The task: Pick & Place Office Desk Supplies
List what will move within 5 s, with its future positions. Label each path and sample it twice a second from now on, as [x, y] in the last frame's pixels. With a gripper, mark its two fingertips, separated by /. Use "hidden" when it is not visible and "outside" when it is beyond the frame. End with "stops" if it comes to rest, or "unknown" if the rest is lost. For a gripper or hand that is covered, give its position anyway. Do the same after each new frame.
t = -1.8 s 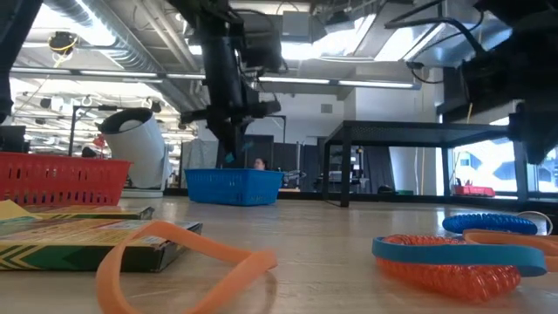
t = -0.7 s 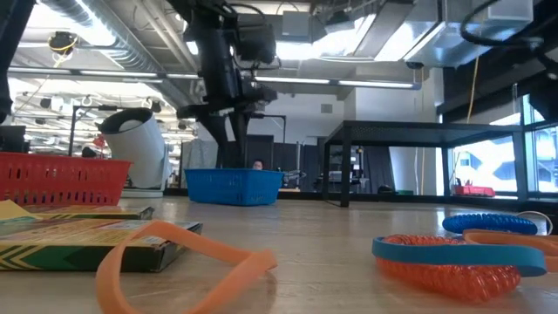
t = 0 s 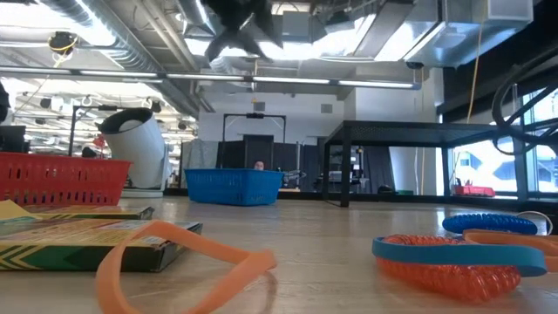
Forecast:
robot's left gripper: [275, 62]/[284, 52] outside outside [251, 31]/[264, 9] outside outside outside outside [206, 78]/[207, 78] [228, 144]/[228, 144] [219, 170]/[221, 171]
robot's right gripper: outside outside [529, 179]/[528, 179] [378, 43]/[378, 44] outside outside outside outside outside [406, 3]/[394, 33] [478, 127]/[482, 146]

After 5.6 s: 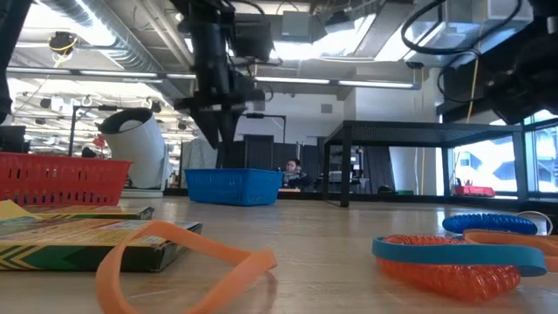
orange rubber band: hidden hidden hidden [532, 210] [440, 138] [367, 65] [336, 11] [337, 9] [309, 38] [258, 105] [236, 155]
robot's left gripper: [217, 149]/[228, 149] [228, 112]/[239, 107] [236, 103]/[247, 97] [255, 90]/[265, 82] [277, 65]/[284, 55] [299, 36]/[307, 17] [321, 4]/outside [322, 0]/outside [317, 10]/[317, 10] [252, 94]/[252, 94] [241, 158]/[241, 158]
robot's right gripper: outside outside outside outside [419, 119]/[419, 119] [355, 52]/[355, 52] outside outside outside [328, 7]/[328, 24] [403, 96]/[408, 104]

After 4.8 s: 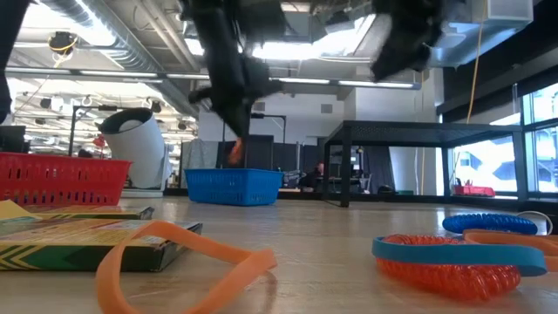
orange rubber band: [236, 152] [236, 160] [236, 167] hidden hidden hidden hidden hidden hidden hidden hidden
blue spiral keychain band: [491, 225] [491, 225] [491, 225] [490, 225] [485, 224] [452, 220] [406, 166] [350, 85] [295, 3] hidden hidden
orange rubber band: [516, 242] [516, 242] [516, 242] [516, 242] [514, 242] [500, 238] stops
robot's left gripper: [245, 140]/[245, 140] [239, 161]/[239, 161] [230, 154]/[238, 156] [221, 95]/[228, 91] [219, 58]/[225, 51] [218, 48]/[222, 39] [216, 46]/[219, 37] [233, 31]/[236, 18] outside outside outside
robot's right gripper: [372, 72]/[373, 83] [427, 97]/[433, 108] [489, 116]/[483, 134] [493, 210]/[468, 215] [455, 243]/[443, 239] [438, 225]/[437, 225] [395, 168]/[395, 169] [314, 60]/[314, 61] outside outside outside

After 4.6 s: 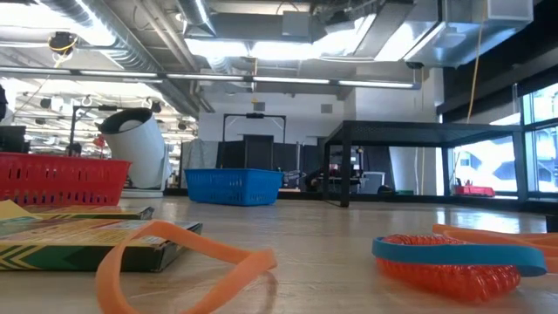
blue spiral keychain band: hidden hidden hidden hidden [215, 94] [172, 115] [112, 137] hidden hidden hidden hidden
robot's left gripper: outside outside outside [272, 37]/[273, 36] [211, 94]/[212, 94] [191, 134]/[192, 134] [96, 122]/[96, 122] [52, 141]/[56, 143] [86, 109]/[98, 106] [62, 65]/[85, 43] outside/[26, 156]
robot's right gripper: outside outside outside outside/[322, 16] [336, 22]/[335, 40] [337, 25]/[337, 45] [342, 38]/[344, 57] stops

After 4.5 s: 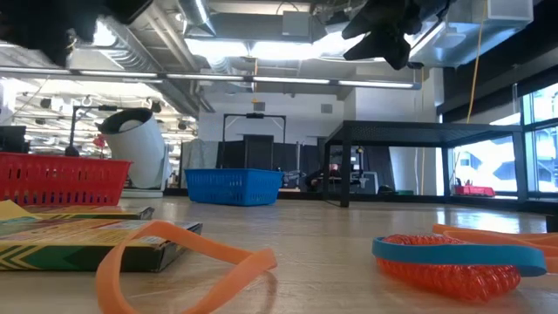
yellow and green crayon box: [89, 242] [93, 242] [97, 243] [101, 243] [100, 244] [96, 237] [100, 199] hidden hidden hidden hidden
orange rubber band: [180, 271] [183, 270] [185, 270] [187, 269] [186, 269] [185, 270] [194, 271] [191, 276] [188, 280] stops
robot's left gripper: [62, 65]/[85, 43] outside/[26, 156] outside outside outside/[16, 220] [14, 225]/[15, 225] [78, 116]/[78, 116] outside outside outside outside
robot's right gripper: [342, 38]/[345, 58] [343, 39]/[344, 58] [344, 37]/[344, 56] [344, 37]/[344, 56] [344, 42]/[342, 66] [341, 59]/[339, 83] [341, 59]/[339, 83] [342, 59]/[339, 83] [341, 60]/[339, 83] [338, 64]/[337, 85] [338, 64]/[337, 85]

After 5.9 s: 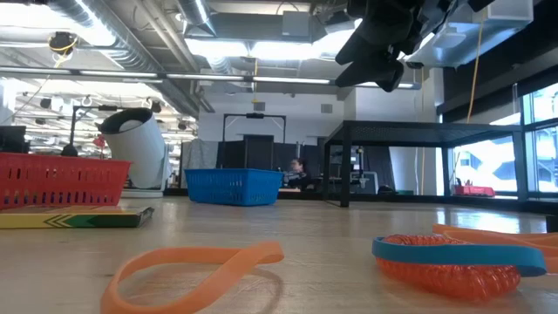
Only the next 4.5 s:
orange rubber band: [188, 280] [188, 280] [190, 281] [191, 282] [203, 204] [216, 126] [228, 49] [244, 8] [244, 86] [243, 149]
robot's left gripper: outside [105, 91]/[111, 69] [214, 145]/[186, 121] [220, 253]/[163, 266] [186, 283]/[180, 286] [207, 205]/[207, 205] [244, 34]/[244, 34] [242, 1]/[242, 1] [240, 81]/[240, 81] [239, 143]/[239, 143]
robot's right gripper: [338, 64]/[337, 85] [338, 63]/[338, 85] [344, 70]/[342, 90] [345, 72]/[343, 91] [345, 72]/[344, 92] [346, 73]/[344, 92] [346, 73]/[344, 92] [342, 73]/[341, 92] stops

